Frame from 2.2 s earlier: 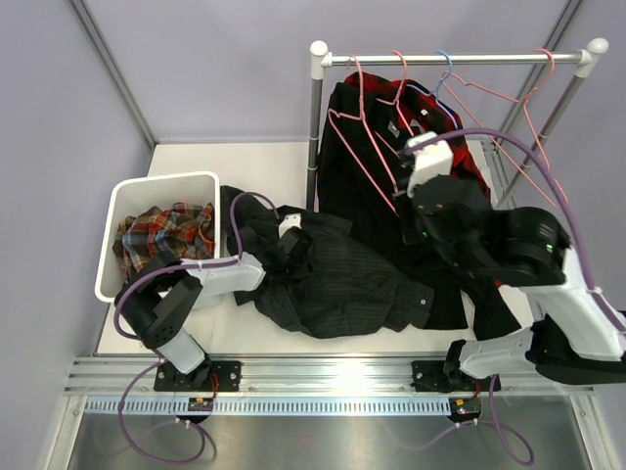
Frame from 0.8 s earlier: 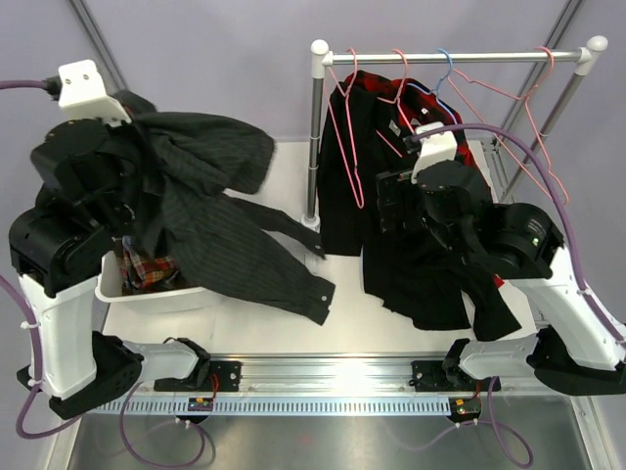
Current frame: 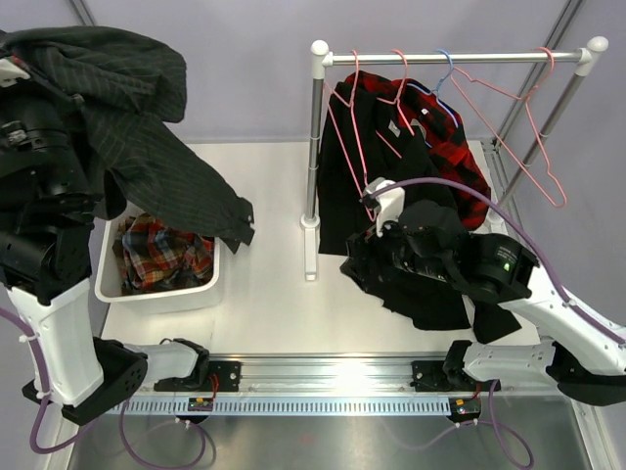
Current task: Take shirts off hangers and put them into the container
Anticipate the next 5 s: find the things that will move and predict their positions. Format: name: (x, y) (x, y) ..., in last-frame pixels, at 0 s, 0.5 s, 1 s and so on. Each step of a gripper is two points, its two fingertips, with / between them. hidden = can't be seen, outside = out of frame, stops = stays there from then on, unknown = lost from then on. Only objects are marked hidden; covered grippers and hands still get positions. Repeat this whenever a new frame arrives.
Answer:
dark pinstriped shirt: (127, 132) (115, 150) (120, 167) (151, 181) (155, 228) (162, 252) (171, 256) (171, 255) (171, 255) (169, 255) (169, 249)
robot's left gripper: (13, 40)/(13, 40) outside outside (78, 101)/(80, 101) (149, 201)/(149, 201) (169, 222)/(169, 222) (191, 258)/(191, 258) (196, 260)/(205, 249) (143, 204)/(172, 184) (180, 249)/(180, 249) (192, 270)/(192, 270)
robot's right gripper: (341, 266)/(369, 244) (221, 255)/(221, 255) (186, 262)/(186, 262) (186, 268)/(186, 268) (196, 268)/(196, 268) (236, 227)/(236, 227) (339, 205)/(339, 205) (362, 237)/(362, 237) (378, 249)/(383, 242) (363, 256)/(368, 249) (384, 263)/(387, 257)

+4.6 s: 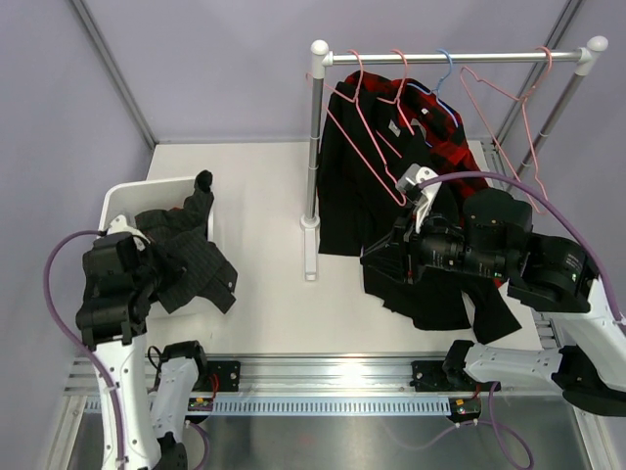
dark pinstriped shirt: (169, 255) (169, 247) (168, 240) (166, 242) (166, 242) (169, 239) (168, 238) stops
plain black shirt: (406, 217) (406, 217) (406, 217) (406, 217) (406, 217) (406, 217) (406, 217) (405, 216) (405, 213) (408, 228) (413, 247)
pink hanger: (401, 125) (401, 125) (401, 125) (401, 125) (401, 125) (401, 125) (401, 125) (404, 122) (408, 113) (411, 143) (409, 190)
robot's left gripper: (185, 262)/(185, 262) (196, 262)/(196, 262) (202, 260)/(202, 260) (154, 224)/(163, 216) (145, 279)/(145, 279) (166, 264)/(166, 264) (159, 234)/(163, 229) (137, 206)/(155, 189) (215, 179)/(233, 178) (298, 149)/(321, 161) (375, 164)/(400, 183)
robot's right gripper: (361, 258)/(365, 251) (393, 265)/(396, 258) (401, 268)/(404, 262) (383, 244)/(408, 222) (374, 218)/(402, 203) (388, 207)/(416, 192) (382, 158)/(410, 152) (408, 146)/(432, 143) (413, 145)/(414, 145) (428, 176)/(428, 176) (425, 240)/(425, 240)

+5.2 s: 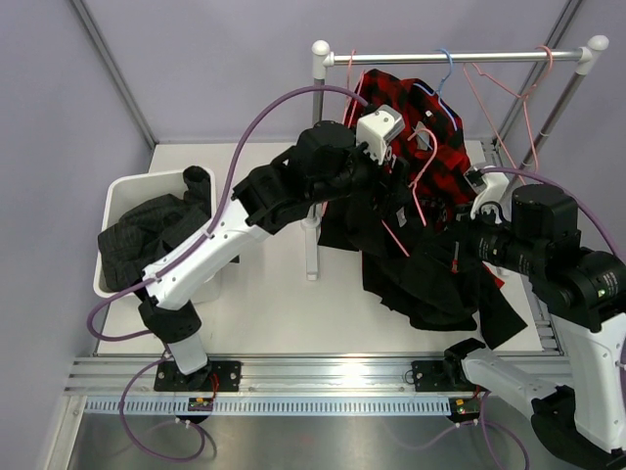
plain black shirt: (415, 251) (415, 252) (415, 252) (393, 237) (384, 235) (388, 236) (395, 238) (397, 241) (370, 255) (343, 287) (347, 291)
pink hanger: (352, 129) (349, 126) (345, 123) (337, 115) (335, 113) (331, 113) (325, 115) (322, 116) (333, 115) (334, 113) (342, 116)
pink hanger: (406, 201) (403, 203) (400, 205) (345, 166) (330, 161) (330, 164) (332, 164) (329, 166) (313, 176) (347, 185) (347, 193)
robot's left gripper: (383, 171)/(410, 193) (380, 170)/(410, 197) (407, 177)/(414, 182) (346, 127)/(346, 127) (332, 128)/(333, 128) (327, 129)/(327, 130) (322, 112)/(323, 112) (302, 124)/(302, 124) (273, 124)/(273, 124) (334, 144)/(334, 144) (331, 147)/(332, 147)
robot's right gripper: (423, 244)/(423, 244) (416, 243)/(416, 243) (415, 246)/(415, 246) (420, 274)/(442, 260) (417, 259)/(438, 249) (417, 252)/(435, 244) (453, 250)/(453, 250) (517, 255)/(517, 255) (462, 254)/(474, 255) (437, 212)/(463, 199) (395, 236)/(408, 226)

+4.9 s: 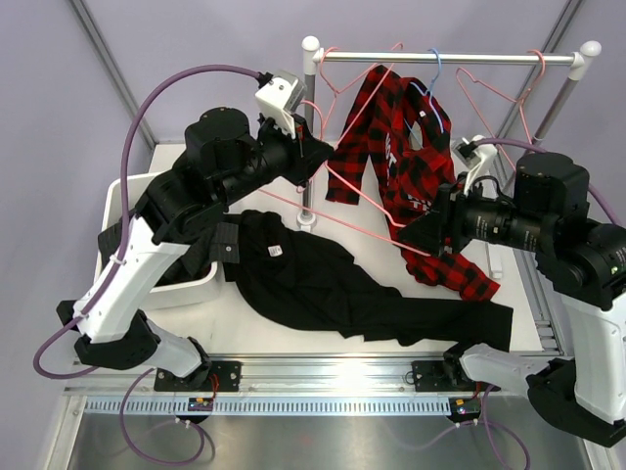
plain black shirt: (347, 291) (347, 291) (347, 291) (347, 291) (347, 291) (347, 291) (352, 290) (284, 243) (196, 204) (117, 189) (108, 148)
pink hanger: (342, 116) (340, 117) (335, 119) (324, 127) (312, 135) (339, 118) (316, 134) (323, 117) (328, 124) (345, 127) (371, 123)
pink hanger: (342, 194) (383, 190) (417, 183) (421, 166) (425, 149) (396, 117) (389, 127) (395, 127) (392, 126) stops
robot's left gripper: (331, 147)/(331, 148) (319, 146)/(341, 159) (258, 203)/(287, 215) (283, 264)/(316, 274) (286, 282)/(317, 292) (291, 293)/(321, 303) (313, 292)/(313, 292) (258, 180)/(258, 180) (188, 176)/(188, 176) (53, 118)/(53, 118) outside
robot's right gripper: (398, 233)/(412, 223) (399, 234)/(399, 234) (479, 257)/(480, 257) (479, 227)/(479, 227) (455, 212)/(455, 212) (422, 179)/(422, 179) (413, 185)/(413, 185) (406, 193)/(450, 189) (418, 191)/(462, 186) (408, 201)/(450, 193) (394, 220)/(432, 208)

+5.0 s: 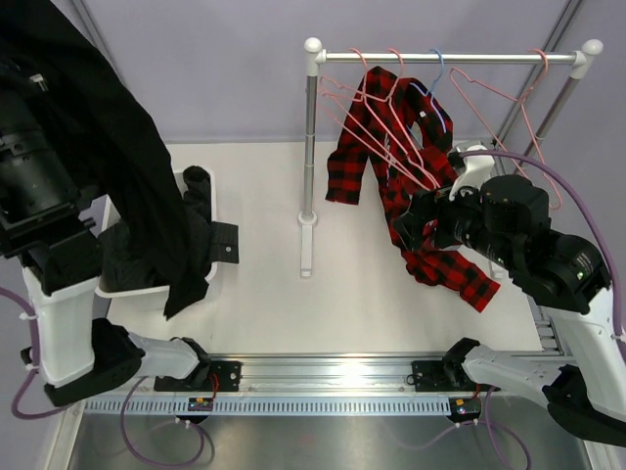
plain black shirt: (108, 147) (122, 171) (143, 192) (163, 213) (166, 221) (164, 225) (162, 229) (164, 231) (158, 228) stops
pink hanger: (372, 122) (347, 125) (349, 127) (352, 129) (351, 130) (350, 131) (349, 132) (356, 130) (354, 130) (362, 127) (360, 126)
robot's left gripper: outside (21, 23)/(21, 23) (91, 104)/(91, 104) (111, 144)/(111, 144) (114, 185)/(152, 169) (134, 201)/(134, 201) (178, 250)/(178, 250) (188, 269)/(188, 269) (175, 247)/(177, 246) (149, 221)/(172, 208) (168, 193)/(193, 184)
robot's right gripper: (394, 221)/(431, 208) (376, 229)/(411, 214) (300, 254)/(300, 254) (216, 270)/(216, 270) (207, 277)/(207, 277) (257, 234)/(257, 234) (323, 239)/(323, 239) (377, 237)/(377, 237) (384, 223)/(398, 215) (425, 189)/(452, 186) (441, 156)/(461, 156)

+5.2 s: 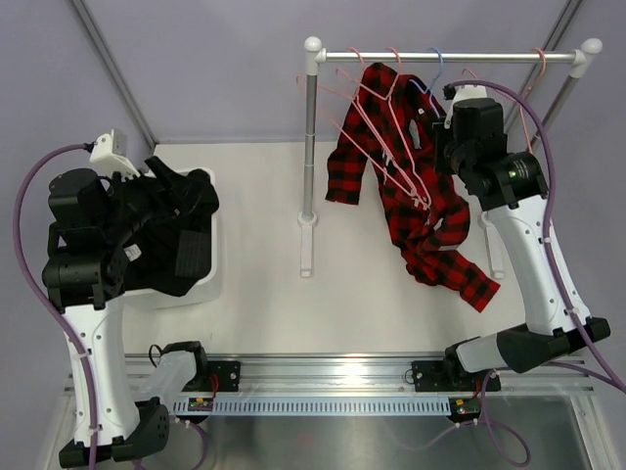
red and black plaid shirt: (411, 180) (419, 184) (426, 213) (426, 242) (428, 253) (412, 249) (390, 240) (373, 235) (338, 234) (298, 245) (298, 253)
pink hanger: (360, 125) (360, 127) (361, 130) (357, 132) (349, 131) (347, 119) (352, 109) (353, 114) (352, 120) (352, 123) (358, 129)
pink hanger: (388, 127) (388, 129) (387, 131) (380, 132) (373, 130) (369, 119) (374, 110) (381, 116) (386, 123) (395, 125) (383, 127)
blue hanger: (428, 114) (447, 108) (448, 141) (432, 185) (419, 197) (385, 179) (351, 162) (322, 162) (282, 160) (260, 161) (282, 149)
robot's left gripper: (179, 188)/(202, 182) (245, 176)/(264, 184) (358, 144)/(377, 160) (414, 151)/(433, 171) (428, 151)/(444, 169) (399, 138)/(400, 138) (362, 116)/(363, 116) (314, 115)/(315, 115) (244, 121)/(244, 121) (213, 108)/(213, 108) (238, 105)/(238, 104)
robot's right gripper: (441, 154)/(445, 153) (445, 143)/(445, 143) (466, 197)/(466, 197) (447, 236)/(447, 236) (437, 243)/(437, 243) (435, 254)/(460, 248) (453, 253)/(453, 253) (496, 240)/(496, 240) (496, 232)/(496, 232) (425, 266)/(425, 266) (424, 260)/(442, 257)

